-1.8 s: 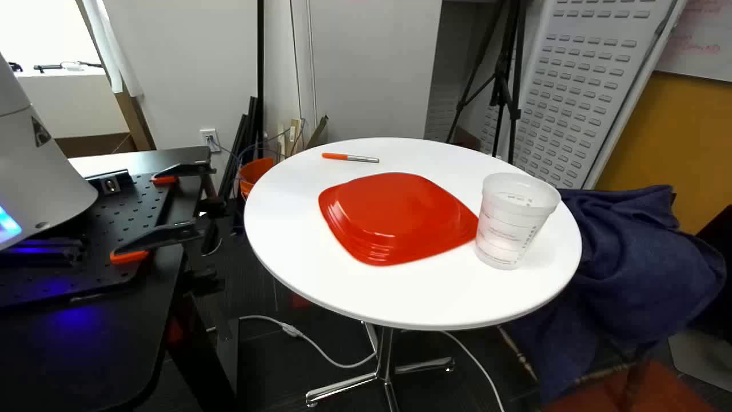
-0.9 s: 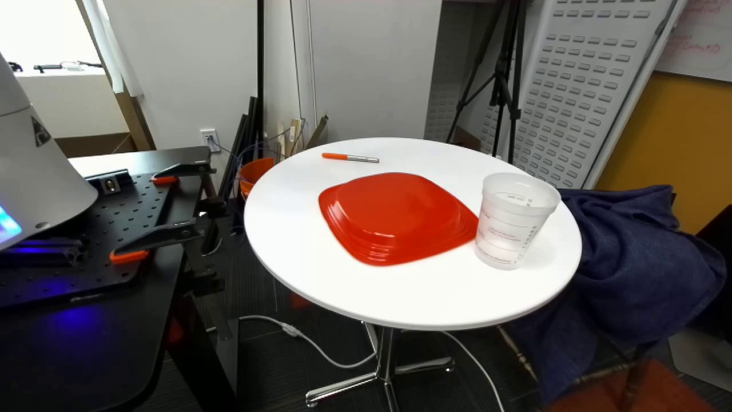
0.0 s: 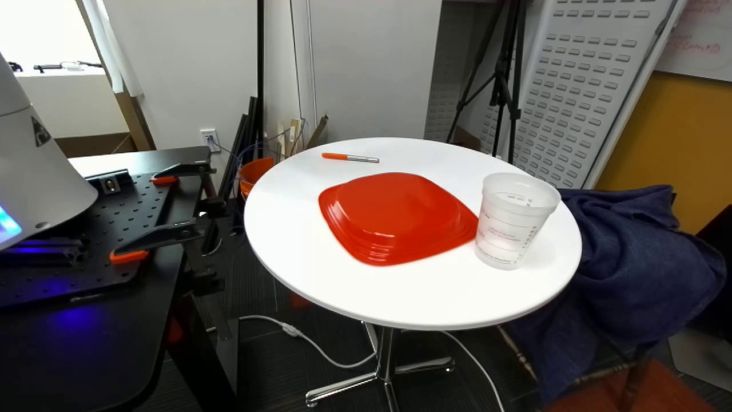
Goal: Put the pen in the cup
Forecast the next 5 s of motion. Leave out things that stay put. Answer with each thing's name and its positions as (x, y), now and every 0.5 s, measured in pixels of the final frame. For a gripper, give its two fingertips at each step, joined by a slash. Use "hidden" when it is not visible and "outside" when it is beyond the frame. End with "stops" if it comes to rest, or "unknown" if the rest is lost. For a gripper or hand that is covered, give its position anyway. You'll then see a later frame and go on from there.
gripper: outside outside (347, 6)/outside (349, 15)/outside (351, 23)/(345, 5) (354, 54)/(354, 31) (365, 87)/(367, 65) (364, 111)/(367, 88) (362, 126)/(367, 104) (359, 139)/(366, 118) (355, 146)/(364, 125)

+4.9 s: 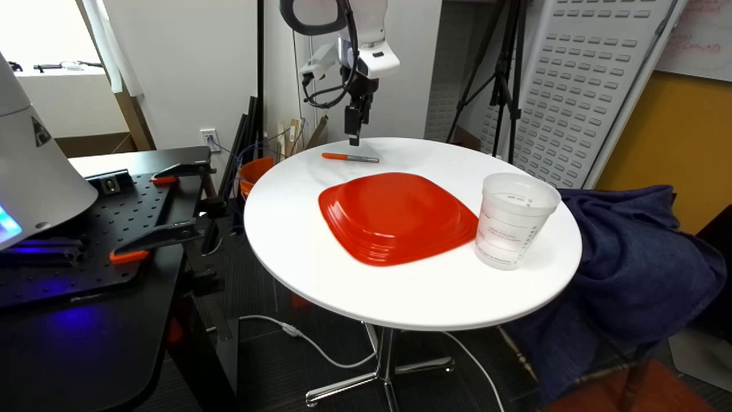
orange and gray pen: (350, 158) (350, 158) (350, 158) (350, 158) (350, 158) (348, 159) (358, 139) (367, 119) (378, 97) (395, 67) (408, 44)
gripper: (356, 145)/(364, 124) (350, 151)/(360, 131) (346, 159)/(357, 140) (348, 166)/(360, 150) (350, 168)/(361, 156) (356, 165)/(358, 162) (359, 161)/(360, 159) (369, 134)/(370, 132) (387, 96)/(388, 95) (404, 61)/(405, 60) (412, 37)/(414, 37)

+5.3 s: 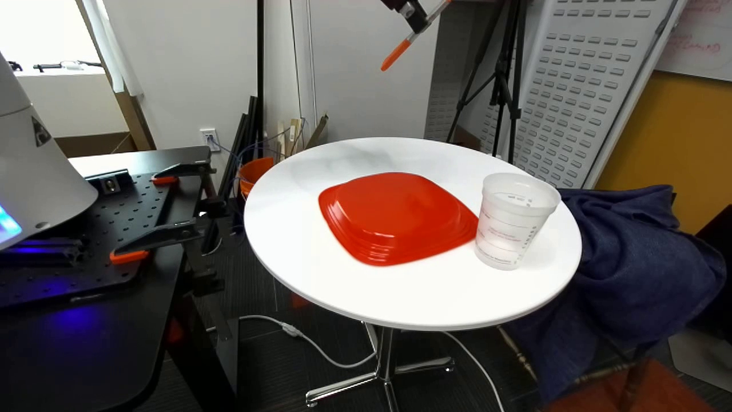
orange and gray pen: (415, 34) (437, 26) (463, 19) (499, 20) (537, 38) (569, 61) (581, 92) (580, 125) (570, 147) (554, 170) (535, 195)
gripper: (422, 29)/(425, 29) (454, 11)/(458, 10) outside outside (556, 19)/(560, 17) (583, 50)/(586, 48) (593, 84)/(596, 82) (587, 123)/(590, 121) (578, 145)/(581, 142) (564, 152)/(573, 142) (551, 148)/(570, 131)

